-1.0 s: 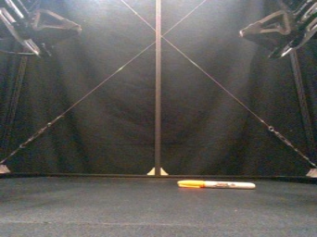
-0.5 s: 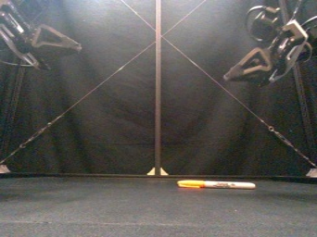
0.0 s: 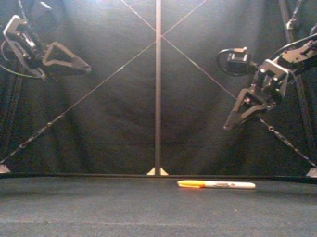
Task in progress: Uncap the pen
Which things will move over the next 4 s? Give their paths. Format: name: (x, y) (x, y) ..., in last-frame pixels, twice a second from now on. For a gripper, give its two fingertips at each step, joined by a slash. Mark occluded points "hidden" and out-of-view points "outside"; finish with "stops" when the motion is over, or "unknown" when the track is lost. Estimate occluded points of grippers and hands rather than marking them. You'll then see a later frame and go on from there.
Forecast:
marker pen with orange cap: (216, 185) (216, 185) (216, 185) (204, 167) (182, 134) (157, 102) (148, 97) (147, 99) (146, 100)
robot's left gripper: (81, 67)/(79, 65) (84, 73)/(76, 59) (84, 73)/(76, 58) (85, 74)/(76, 58) (93, 79)/(89, 62) (102, 84)/(100, 66) (115, 95)/(116, 78) (121, 101)/(124, 84) (120, 96)/(122, 83)
robot's right gripper: (223, 117)/(222, 122) (228, 145)/(225, 151) (226, 170)/(223, 172) (223, 172)/(222, 173) (192, 124)/(191, 126) (169, 94)/(168, 98) (161, 90)/(161, 94) stops

